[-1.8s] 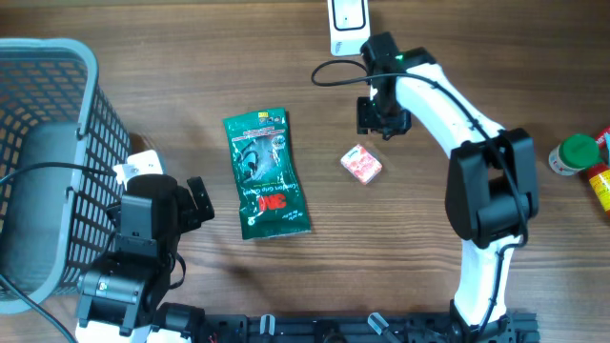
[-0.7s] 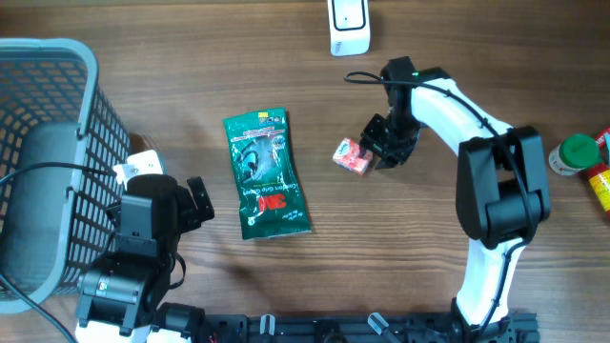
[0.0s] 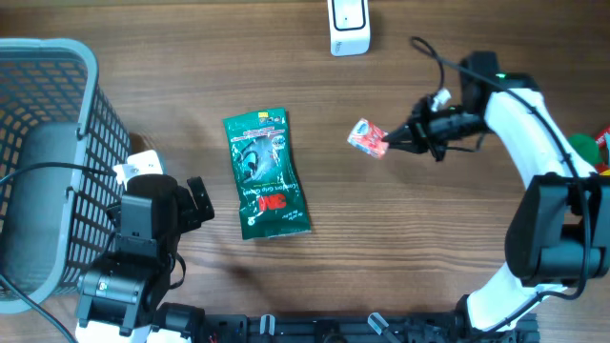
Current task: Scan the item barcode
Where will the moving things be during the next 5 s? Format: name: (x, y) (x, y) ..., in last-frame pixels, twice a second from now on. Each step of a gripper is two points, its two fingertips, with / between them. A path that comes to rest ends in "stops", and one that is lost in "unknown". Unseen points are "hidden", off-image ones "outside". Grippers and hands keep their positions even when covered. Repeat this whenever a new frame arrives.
small red and white packet: (368, 138) (363, 155) (366, 98) (369, 31) (363, 3) hidden hidden hidden (599, 131) stops
robot's right gripper: (385, 143)/(385, 144) (380, 160)/(380, 161) (383, 98)/(383, 99) (384, 23)/(385, 23) (371, 12)/(372, 12) (376, 1)/(376, 1) (583, 23)/(584, 24) outside (584, 19)/(608, 54) (376, 52)/(410, 66) (300, 112)/(335, 115)

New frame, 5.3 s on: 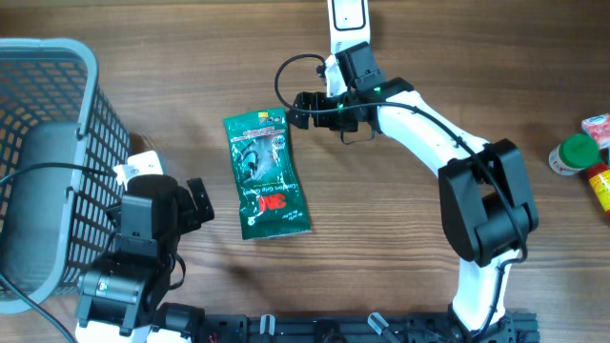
green 3M gloves pack: (267, 173) (266, 174) (259, 177) (295, 151) (303, 150) (311, 149) (313, 149) (313, 148) (313, 144) (310, 136) (304, 133)
robot's left gripper: (139, 199)/(193, 183) (139, 199)/(193, 183) (139, 199)/(193, 183) (152, 171)/(203, 154) (185, 165)/(223, 137) (221, 133)/(243, 105) (222, 135)/(244, 108) (221, 138)/(243, 110) (220, 142)/(243, 113) (221, 141)/(243, 113) (255, 126)/(278, 104)
robot's right gripper: (287, 118)/(321, 121) (285, 128)/(318, 131) (277, 155)/(279, 155) (317, 125)/(317, 125) (314, 117)/(314, 117) (330, 111)/(331, 112) (334, 127)/(367, 134) (325, 144)/(348, 148) (336, 149)/(337, 149) (334, 122)/(334, 122) (326, 119)/(326, 119)

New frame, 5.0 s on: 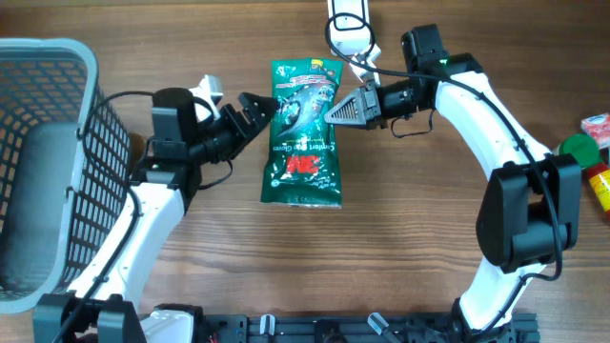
green 3M gloves pack: (304, 133) (302, 135) (299, 134) (297, 131) (285, 132) (279, 127) (268, 120) (269, 123) (268, 128) (265, 124) (263, 121)
robot's left gripper: (255, 126)/(278, 104) (264, 117)/(283, 100) (274, 109)/(281, 101) (271, 105)/(286, 83) (272, 110)/(287, 86) (278, 97)/(280, 94) (252, 89)/(252, 88) (263, 118)/(263, 118) (266, 121)/(266, 120) (246, 113)/(246, 113) (244, 113)/(244, 112)
robot's right gripper: (326, 119)/(326, 119) (325, 119)/(325, 119) (323, 115)/(323, 115) (324, 117)/(324, 117) (305, 119)/(306, 119) (304, 120)/(307, 122) (324, 114)/(353, 124) (336, 117)/(365, 150) (330, 128)/(359, 135) (335, 138)/(355, 116) (349, 144)/(358, 90)

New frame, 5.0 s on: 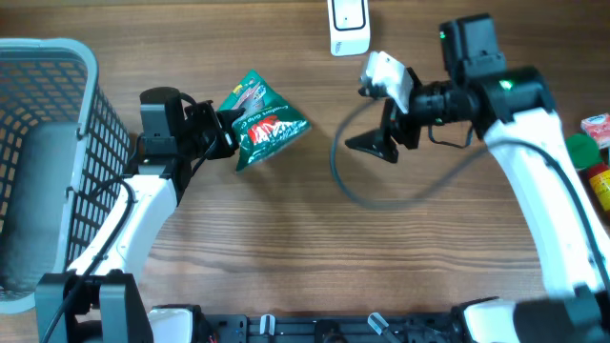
green 3M gloves pack: (263, 121) (265, 121) (266, 121) (266, 120) (267, 118) (274, 104) (325, 88) (353, 116) (355, 112) (360, 103) (377, 88)
robot's left gripper: (244, 113)/(243, 112) (253, 116)/(253, 115) (260, 113)/(260, 112) (265, 106)/(264, 106) (267, 107)/(267, 106) (273, 126)/(260, 86) (264, 123)/(247, 75) (255, 140)/(245, 94) (245, 152)/(260, 116) (210, 177)/(252, 153) (194, 197)/(239, 173)
robot's right gripper: (349, 143)/(359, 92) (318, 144)/(309, 84) (304, 140)/(290, 85) (288, 146)/(273, 97) (278, 119)/(276, 111) (281, 81)/(281, 80) (341, 87)/(341, 87) (375, 106)/(375, 106) (374, 106)/(374, 106) (376, 100)/(376, 100) (385, 84)/(386, 84)

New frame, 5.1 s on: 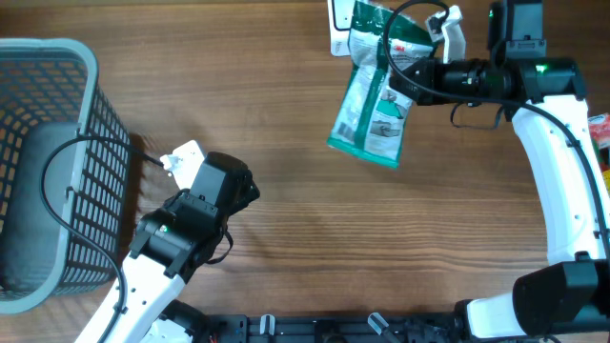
green 3M gloves pack: (381, 84) (391, 69) (361, 39) (332, 9) (341, 37) (338, 38) hidden hidden hidden (607, 129) (607, 129)
robot's right gripper: (395, 82)/(395, 82) (451, 16)/(452, 16) outside (344, 16)/(345, 16) (339, 61)/(339, 60) (353, 40)/(354, 40) outside outside (600, 115)/outside outside (569, 101)/outside

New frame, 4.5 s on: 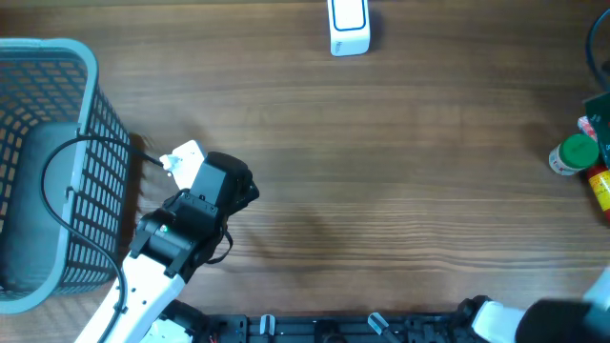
robot's left gripper: (193, 197)/(238, 173) (193, 197)/(238, 173) (193, 197)/(238, 173) (193, 197)/(238, 173) (193, 197)/(238, 173) (193, 197)/(238, 173) (193, 197)/(238, 173) (193, 197)/(238, 173) (193, 196)/(238, 172) (169, 194)/(199, 166) (130, 198)/(168, 175)
robot's right gripper: outside (569, 101)/outside (520, 161)/(588, 163) (496, 179)/(572, 170) (473, 170)/(534, 162) (453, 174)/(502, 170) (448, 176)/(496, 173) stops

